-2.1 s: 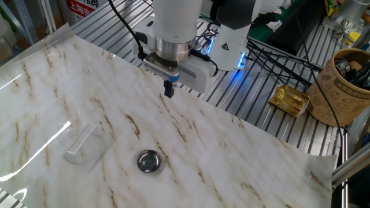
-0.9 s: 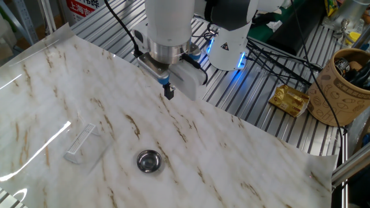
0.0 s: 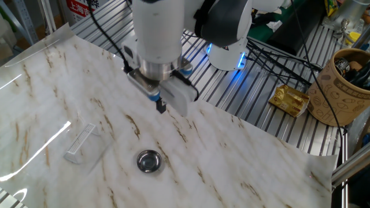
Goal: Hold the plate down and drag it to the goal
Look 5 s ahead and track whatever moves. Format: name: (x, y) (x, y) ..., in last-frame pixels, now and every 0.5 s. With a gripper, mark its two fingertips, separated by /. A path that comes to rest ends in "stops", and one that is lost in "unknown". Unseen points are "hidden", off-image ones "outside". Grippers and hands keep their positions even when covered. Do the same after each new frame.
gripper: (160, 111)/(160, 111) (158, 114)/(158, 114) (157, 114)/(157, 114) (158, 113)/(158, 113) (158, 114)/(158, 114) (155, 119)/(155, 119) (156, 125)/(156, 125) (158, 135)/(158, 135) (156, 144)/(156, 144) (154, 149)/(154, 149) (152, 153)/(152, 153)

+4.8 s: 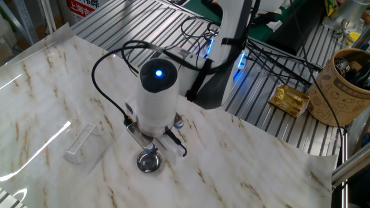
small round metal plate: (149, 161) (149, 161) (149, 161) (149, 161) (149, 161) (149, 161) (148, 161) (146, 160) (143, 160) (139, 159) (132, 158)
gripper: (153, 150)/(153, 150) (152, 154)/(152, 154) (152, 160)/(152, 160) (149, 161)/(149, 161) (148, 162)/(148, 162) (146, 162)/(146, 162) (143, 161)/(143, 161) (142, 161)/(142, 161) (138, 159)/(138, 159) (134, 158)/(134, 158) (127, 157)/(127, 157)

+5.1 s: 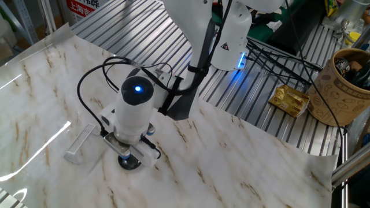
small round metal plate: (130, 158) (126, 158) (123, 157) (119, 157) stops
gripper: (125, 157)/(125, 157) (119, 157)/(119, 157) (115, 157)/(115, 157) stops

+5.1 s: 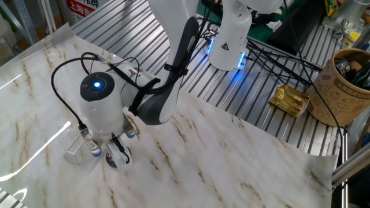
small round metal plate: (118, 157) (117, 157) (117, 157) (116, 157) (108, 156) (99, 154) (95, 153) stops
gripper: (112, 156)/(112, 156) (114, 156)/(114, 156) (112, 156)/(112, 156) (111, 156)/(111, 156) (101, 155)/(101, 155) (95, 153)/(95, 153) (89, 152)/(89, 152) (91, 151)/(91, 151) (97, 151)/(97, 151) (99, 152)/(99, 152) (100, 155)/(100, 155)

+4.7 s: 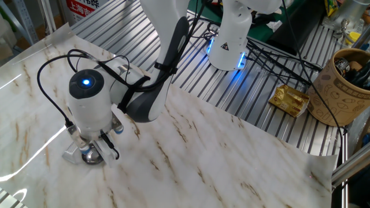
small round metal plate: (93, 153) (93, 153) (93, 153) (93, 153) (93, 153) (92, 152) (90, 151) (88, 148) stops
gripper: (99, 152)/(99, 152) (100, 155)/(100, 155) (105, 160)/(105, 160) (107, 163)/(107, 163) (106, 164)/(106, 164) (105, 163)/(105, 163) (100, 159)/(100, 159) (96, 157)/(96, 157) (95, 157)/(95, 157) (102, 156)/(102, 156) (113, 148)/(113, 148)

